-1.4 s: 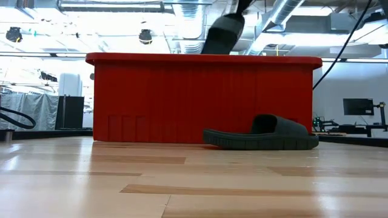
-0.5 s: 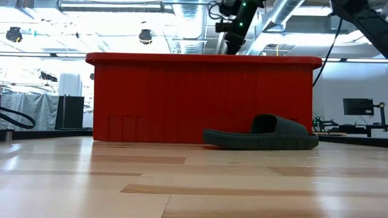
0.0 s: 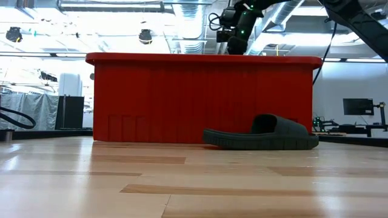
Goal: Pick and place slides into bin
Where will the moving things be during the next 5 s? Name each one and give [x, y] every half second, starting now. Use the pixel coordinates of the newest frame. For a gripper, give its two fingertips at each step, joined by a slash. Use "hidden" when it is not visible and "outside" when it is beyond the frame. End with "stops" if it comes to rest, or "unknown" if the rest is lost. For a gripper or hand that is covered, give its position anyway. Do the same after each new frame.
robot's right gripper: [227, 71]/[227, 71] [227, 70]/[227, 70] [218, 85]/[218, 85] [218, 100]/[218, 100] [217, 99]/[217, 98] [217, 78]/[218, 77] [231, 14]/[233, 15] outside/[253, 2] outside/[282, 2] [311, 35]/[322, 39] [279, 77]/[293, 82]

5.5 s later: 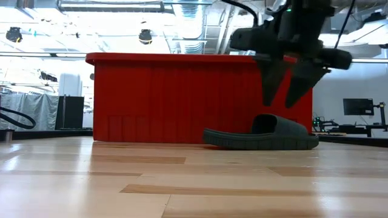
dark green slide sandal: [263, 134] [263, 134] [263, 134] [263, 134] [263, 135] [261, 135] [262, 133] [272, 111] [279, 54] hidden hidden
robot's right gripper: [267, 105]/[287, 107] [263, 109]/[282, 109] [267, 111]/[285, 109] [267, 112]/[284, 110] [270, 124]/[287, 122] [277, 127]/[280, 126] [290, 129]/[291, 129] [302, 104]/[302, 104] [296, 44]/[296, 44] outside outside

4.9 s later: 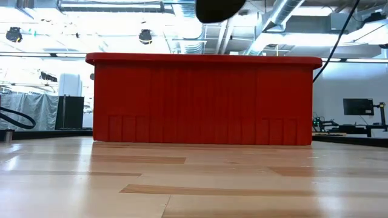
robot's right gripper: outside outside [248, 24]/[248, 24] [246, 55]/[246, 55] [244, 84]/[244, 84] [246, 92]/[246, 92] [246, 92]/[246, 92] [245, 105]/[245, 105] [247, 108]/[247, 108] [249, 111]/[251, 110] [249, 112]/[252, 109]

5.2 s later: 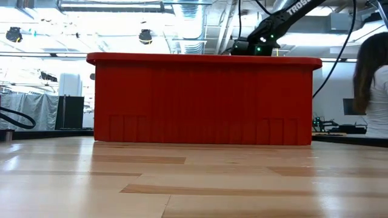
robot's right gripper: [249, 109]/[252, 106] [237, 78]/[241, 77] [237, 1]/[241, 4] [223, 9]/[224, 10] [206, 52]/[206, 52] [216, 80]/[216, 80] [216, 91]/[216, 91] [204, 105]/[204, 105] [198, 113]/[198, 113] [209, 117]/[209, 117] [222, 118]/[222, 118]

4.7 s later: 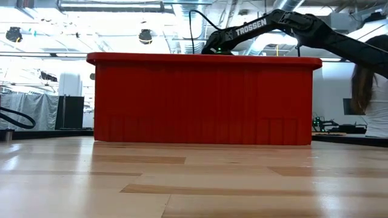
robot's right gripper: [216, 118]/[216, 118] [224, 117]/[224, 117] [227, 115]/[227, 115] [230, 112]/[230, 112] [226, 76]/[226, 76] outside outside outside outside outside outside

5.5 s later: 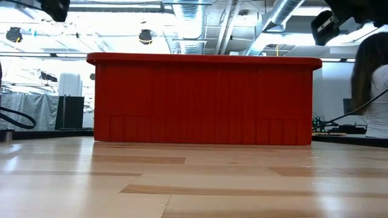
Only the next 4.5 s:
robot's left gripper: outside outside outside outside outside [77, 14]/outside [78, 30]/[63, 13] [86, 43]/[78, 30] stops
robot's right gripper: outside outside outside [345, 17]/[345, 17] [347, 29]/[347, 29] [348, 41]/[348, 41] [330, 71]/[330, 71] [320, 84]/[320, 84] stops

